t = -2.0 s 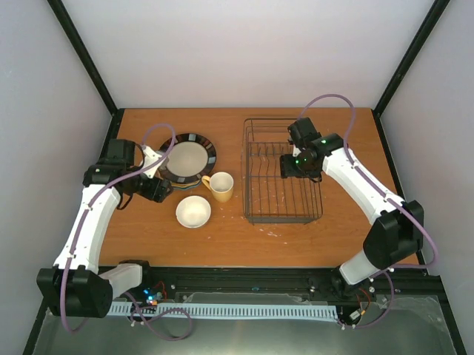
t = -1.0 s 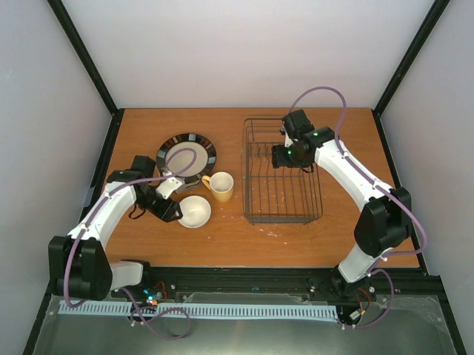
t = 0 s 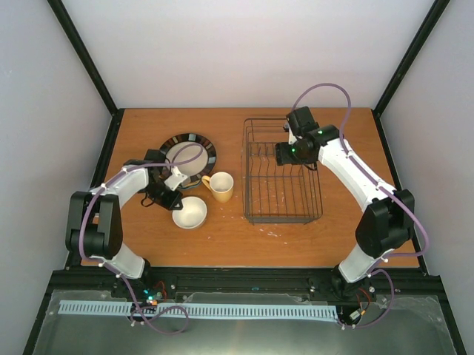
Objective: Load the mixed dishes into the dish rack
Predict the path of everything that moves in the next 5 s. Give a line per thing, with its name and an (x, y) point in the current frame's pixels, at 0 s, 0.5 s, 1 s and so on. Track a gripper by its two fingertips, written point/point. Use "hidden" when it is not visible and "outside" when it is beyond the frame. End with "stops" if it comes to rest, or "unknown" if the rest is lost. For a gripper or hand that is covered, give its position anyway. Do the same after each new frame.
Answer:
beige bowl with white interior: (190, 213) (192, 164) (206, 153) (224, 147) (227, 139) (228, 137) (228, 134) (234, 129) (255, 123) (294, 133) hidden
robot's left gripper: (180, 207)/(181, 208) (181, 158)/(182, 158) (196, 145)/(197, 146) (214, 139)/(215, 140) (218, 133)/(219, 133) (221, 131)/(222, 131) (220, 128)/(222, 129) (219, 125)/(232, 133) (198, 113)/(221, 125) (173, 134)/(200, 143) (159, 150)/(188, 158)
robot's right gripper: (277, 159)/(296, 158) (261, 143)/(281, 143) (247, 138)/(255, 142) (240, 145)/(249, 149) (229, 146)/(240, 149) (229, 141)/(239, 144) (229, 138)/(239, 140) (233, 133)/(244, 136) (249, 128)/(265, 128) (287, 154)/(309, 145) (286, 182)/(303, 168)

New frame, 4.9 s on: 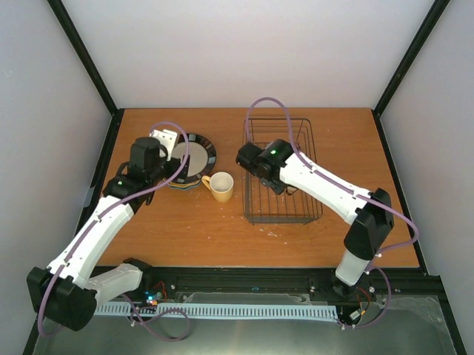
beige bowl with white interior: hidden (289, 196) (296, 197) (298, 196) (298, 197) (294, 202) stops
robot's left gripper: (160, 149)/(189, 157) (155, 164)/(184, 171) (157, 166)/(185, 173) (159, 165)/(187, 174) (160, 165)/(187, 175) (160, 166)/(187, 176) (190, 170)/(203, 175) (201, 183)/(212, 183) (206, 171)/(217, 173) (212, 169)/(222, 173) (215, 170)/(223, 174)
robot's right gripper: (286, 180)/(303, 167) (284, 198)/(298, 184) (290, 199)/(304, 187) (293, 199)/(306, 187) (290, 201)/(306, 190) (275, 210)/(298, 195) (254, 169)/(283, 162) (264, 140)/(287, 139) (265, 138)/(287, 136) (279, 134)/(302, 133) (278, 136)/(301, 135)

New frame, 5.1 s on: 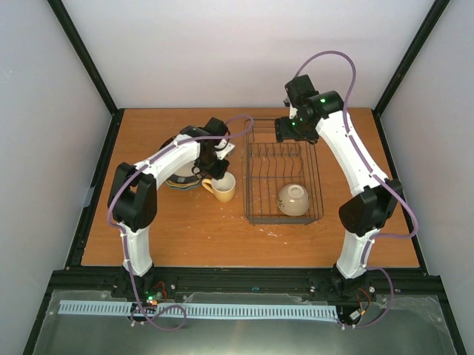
yellow mug: (222, 186) (226, 184) (238, 123) (251, 107) (253, 97) (259, 97) (268, 97) (280, 113) (278, 174) (269, 183) (269, 189)
robot's left gripper: (216, 174)/(222, 177) (219, 178)/(220, 178) (227, 114)/(228, 113) (239, 114)/(239, 113) (243, 103)/(243, 102) (242, 101)/(242, 100) (240, 115)/(244, 96) (186, 121)/(210, 111) (157, 137)/(187, 134) (154, 144)/(184, 141) (137, 146)/(167, 140)
robot's right gripper: (278, 137)/(301, 136) (278, 139)/(300, 138) (278, 121)/(290, 125) (252, 126)/(261, 122) (246, 123)/(253, 118) (248, 113)/(249, 112) (255, 118)/(256, 117) (291, 125)/(293, 125) (290, 187)/(292, 186) (281, 194)/(284, 193) (282, 197)/(284, 196)

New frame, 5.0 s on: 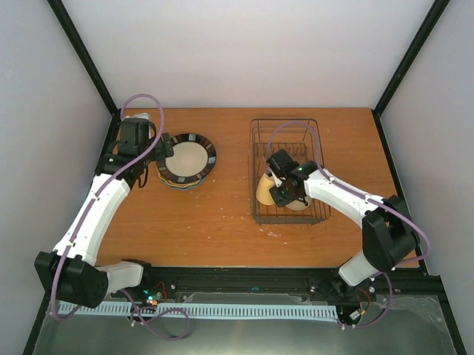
dark-rimmed cream plate: (186, 158) (186, 158) (186, 158) (186, 158) (186, 158) (186, 158) (186, 158) (187, 157) (187, 156) (182, 155) (176, 155)
robot's left gripper: (137, 146)/(167, 140) (136, 148)/(165, 142) (131, 158)/(156, 149) (150, 160)/(160, 156) (150, 155)/(159, 151) (153, 157)/(161, 154) (157, 158)/(162, 156) (160, 155)/(161, 154) (158, 151)/(160, 150) (155, 147)/(156, 146) (147, 147)/(148, 147)
robot's right gripper: (282, 197)/(284, 195) (275, 199)/(286, 193) (274, 182)/(290, 175) (253, 148)/(269, 142) (244, 136)/(259, 129) (241, 134)/(255, 128) (239, 135)/(253, 128) (239, 134)/(253, 128) (231, 138)/(245, 132) (218, 144)/(230, 142) (210, 145)/(221, 145)

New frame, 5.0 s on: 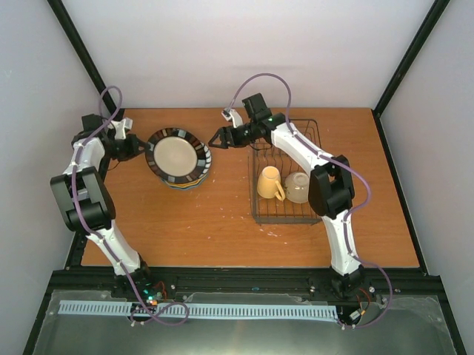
dark-rimmed cream plate: (176, 155) (178, 153) (178, 150) (179, 145) (183, 138) (236, 108) (306, 109) (316, 137) (316, 147) (312, 153) (310, 151)
robot's left gripper: (147, 147)/(148, 147) (148, 152)/(149, 151) (150, 146)/(150, 146) (148, 144)/(149, 143) (139, 133)/(146, 125) (110, 116)/(130, 109) (98, 122)/(122, 114) (98, 127)/(123, 119) (99, 131)/(124, 123) (98, 131)/(123, 124) (103, 135)/(127, 128)
robot's right gripper: (209, 145)/(221, 144) (207, 148)/(219, 148) (198, 152)/(208, 153) (193, 143)/(194, 144) (199, 134)/(200, 134) (248, 101)/(250, 101) (326, 107)/(328, 107) (326, 131)/(328, 131) (324, 139)/(326, 138) (317, 146)/(319, 146) (309, 146)/(327, 142)

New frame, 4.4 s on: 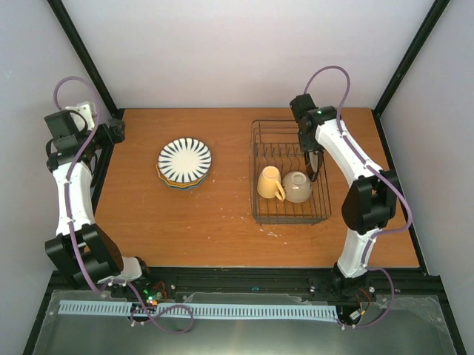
robot's left gripper: (98, 131)/(123, 124) (99, 132)/(124, 125) (119, 150)/(139, 141) (127, 160)/(145, 150) (143, 171)/(151, 165) (152, 162)/(159, 157) (154, 162)/(161, 158) (157, 158)/(163, 154) (160, 159)/(165, 156) (161, 158)/(163, 157) (159, 154)/(161, 154)
robot's right gripper: (319, 145)/(321, 144) (308, 150)/(325, 146) (314, 125)/(336, 122) (314, 124)/(336, 121) (300, 107)/(324, 105) (273, 109)/(296, 105) (245, 118)/(265, 112) (235, 125)/(254, 119) (233, 126)/(251, 120) (231, 128)/(249, 122) (215, 131)/(230, 126)

